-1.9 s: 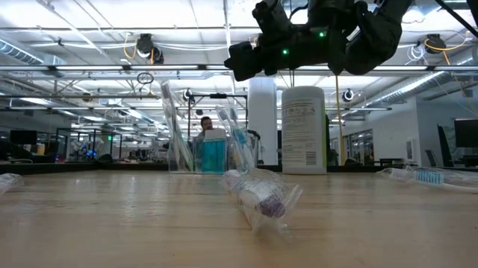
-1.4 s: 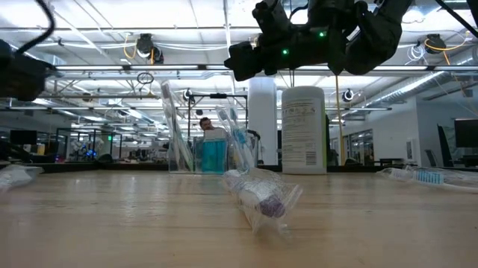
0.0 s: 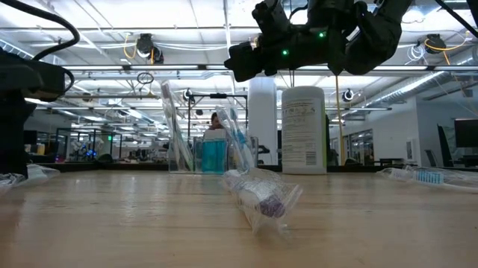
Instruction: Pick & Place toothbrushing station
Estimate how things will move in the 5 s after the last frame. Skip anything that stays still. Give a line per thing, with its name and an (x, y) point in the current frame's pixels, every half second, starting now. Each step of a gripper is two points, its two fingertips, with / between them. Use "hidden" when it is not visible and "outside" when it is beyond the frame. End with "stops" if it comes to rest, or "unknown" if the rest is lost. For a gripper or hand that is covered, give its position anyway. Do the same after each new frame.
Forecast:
wrapped green toothbrush: (19, 176) (36, 149) (53, 121) (138, 77) (183, 93) (196, 100) (198, 111) (196, 129) (191, 134) (194, 136) (197, 137)
robot's left gripper: (7, 183)/(19, 180) (2, 185)/(5, 184) (77, 141)/(77, 141) (166, 47)/(167, 46) (202, 69)/(202, 69) (209, 74)/(209, 73) (209, 85)/(210, 85) (213, 106)/(213, 106) (202, 105)/(204, 106) (211, 105)/(213, 106) (203, 90)/(214, 92)
robot's right gripper: (227, 64)/(237, 61) (227, 64)/(237, 61) (226, 64)/(237, 61) (227, 64)/(237, 61) (232, 80)/(241, 75) (250, 89)/(255, 81) (285, 64)/(289, 66) (285, 49)/(288, 52) stops

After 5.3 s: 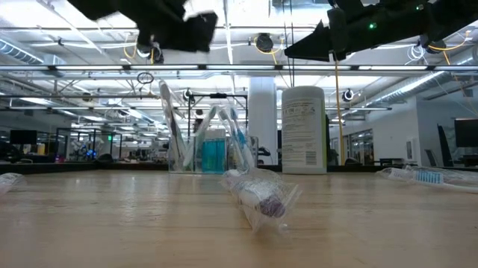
small blue mouthwash bottle: hidden hidden hidden hidden hidden hidden hidden hidden hidden (465, 191) (438, 188)
robot's left gripper: (198, 49)/(210, 49) (176, 61)/(181, 49) (168, 56)/(169, 42) (174, 62)/(178, 51) (172, 68)/(175, 58) (173, 68)/(175, 58) (176, 67)/(179, 59) (176, 71)/(180, 63) stops
robot's right gripper: (285, 52)/(289, 55) (281, 49)/(283, 54) outside/(273, 10) (356, 5)/(338, 44) outside outside outside outside outside outside (399, 181)/(408, 192)

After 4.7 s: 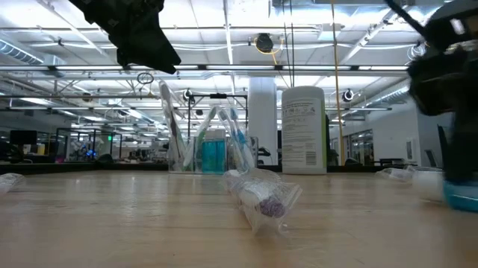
small blue mouthwash bottle: (465, 191) (415, 183) (339, 145) (245, 74) (227, 70) (218, 67) (218, 73) (219, 78) (218, 75) (217, 73) (217, 71)
wrapped blue-bristled toothbrush: (457, 181) hidden (444, 182) stops
robot's left gripper: (176, 71)/(180, 63) (176, 71)/(180, 63) (173, 59)/(176, 49) (172, 50)/(175, 40) (175, 60)/(179, 52) (198, 67)/(201, 59) (203, 65)/(206, 58) (204, 63)/(208, 54) (213, 59)/(218, 48) (217, 60)/(223, 49) (210, 58)/(215, 47)
robot's right gripper: (452, 186)/(465, 202) (381, 170)/(388, 182) (307, 137)/(312, 147) (242, 55)/(246, 61) (214, 54)/(217, 59) (213, 50)/(215, 56) (213, 47)/(214, 54) (214, 65)/(214, 70) (213, 54)/(213, 59) stops

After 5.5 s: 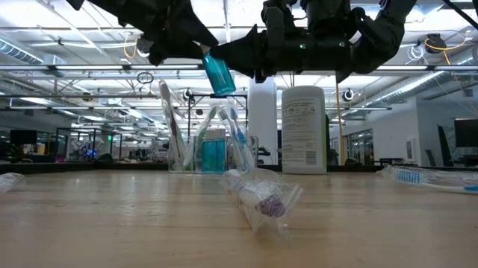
small blue mouthwash bottle: (217, 70) (217, 70) (217, 71) (215, 77) (208, 95) (205, 104) (203, 101) (210, 89) (221, 87) (218, 108) (216, 114)
robot's left gripper: (211, 57)/(216, 45) (212, 58)/(218, 46) (213, 56)/(216, 48) (211, 61)/(214, 56) (198, 84)/(203, 80) (216, 85)/(220, 82) (203, 86)/(208, 86) (213, 72)/(218, 70) (225, 47)/(228, 43) (216, 95)/(223, 95) (214, 94)/(221, 94)
robot's right gripper: (212, 52)/(213, 56) (212, 51)/(213, 55) (212, 51)/(213, 56) (213, 65)/(215, 71) (228, 117)/(235, 118) (230, 122)/(237, 123) (229, 122)/(234, 124) (228, 120)/(234, 124) (228, 120)/(234, 124) (234, 131)/(239, 133) (234, 131)/(239, 134)

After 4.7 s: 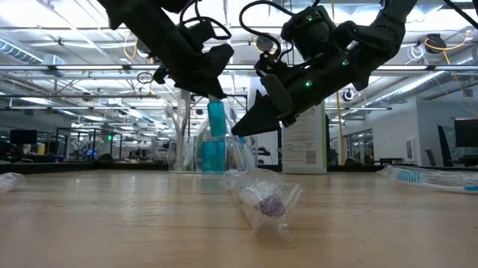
small blue mouthwash bottle: (217, 116) (214, 113) (209, 113) (206, 122) (207, 130) (207, 138) (205, 152) stops
wrapped white toothbrush: (420, 175) (420, 175) (420, 175) (420, 175) (420, 175) (420, 175) (420, 175) (420, 175) (420, 175) (420, 175) (404, 174)
robot's left gripper: (215, 96)/(222, 96) (215, 94)/(221, 94) (208, 90)/(214, 90) (206, 102)/(213, 102) (207, 112)/(213, 111) (206, 113)/(214, 113) (206, 98)/(215, 97) (201, 56)/(207, 51) (197, 64)/(202, 60) (200, 60)/(206, 56) (208, 44)/(216, 39)
robot's right gripper: (234, 131)/(239, 134) (234, 131)/(239, 134) (234, 131)/(239, 133) (233, 130)/(239, 132) (232, 127)/(237, 129) (232, 127)/(237, 130) (232, 125)/(237, 128) (290, 122)/(290, 123) (423, 139)/(411, 137) (428, 186)/(413, 180) (404, 186)/(403, 185)

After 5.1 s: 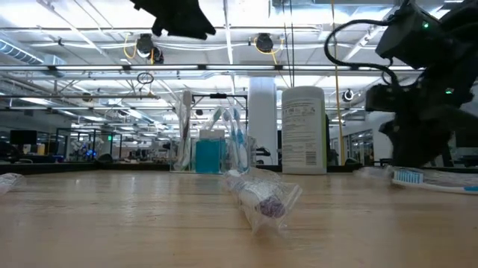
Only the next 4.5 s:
wrapped green toothbrush: (203, 136) (203, 136) (203, 136) (203, 136) (203, 136) (206, 136) (213, 136) stops
small blue mouthwash bottle: (205, 152) (205, 152) (205, 152) (205, 152) (205, 152) (210, 152) (220, 152) stops
wrapped white toothbrush: (400, 174) (337, 74) (291, 49) (258, 75) (233, 103) (240, 132) (248, 136) stops
clear plastic organizer: (214, 155) (214, 155) (214, 155) (214, 155) (214, 155) (217, 155) (226, 155) stops
robot's left gripper: (208, 37)/(215, 33) (211, 25)/(219, 21) (188, 25)/(193, 19) (165, 32)/(168, 24) (138, 36)/(141, 28) (135, 34)/(138, 27) (130, 32)/(132, 22) (124, 30)/(124, 16) (94, 79)/(83, 69) (49, 150)/outside
robot's right gripper: (390, 180)/(389, 180) (298, 34)/(298, 35) outside (244, 5)/(244, 5) (225, 75)/(226, 75) (231, 105)/(231, 106) (231, 120)/(235, 121) (228, 92)/(237, 94) (240, 43)/(246, 48) (240, 42)/(246, 46)

